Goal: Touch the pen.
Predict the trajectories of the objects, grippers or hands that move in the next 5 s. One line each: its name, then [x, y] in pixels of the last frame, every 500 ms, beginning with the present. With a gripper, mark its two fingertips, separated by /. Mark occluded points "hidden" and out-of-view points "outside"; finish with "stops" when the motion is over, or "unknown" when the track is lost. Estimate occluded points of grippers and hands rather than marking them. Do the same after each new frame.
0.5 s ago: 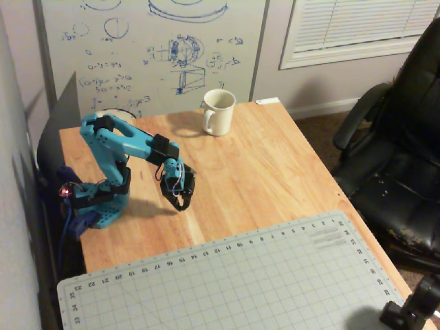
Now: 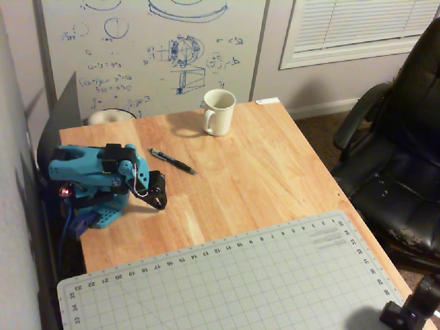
black and blue pen: [173, 162] [173, 162] [173, 162] [173, 162] [173, 162] [173, 162] [173, 162] [173, 163] [172, 167] [172, 169] [173, 171]
black robot gripper: [161, 210]/[164, 209] [167, 196]/[170, 195] [173, 182]/[176, 181] [181, 161]/[184, 159] [178, 150]/[181, 148] [172, 156]/[175, 155] [172, 160]/[174, 159] [175, 159]/[178, 159] [176, 160]/[178, 160] [179, 164]/[181, 163] [181, 166]/[183, 165]

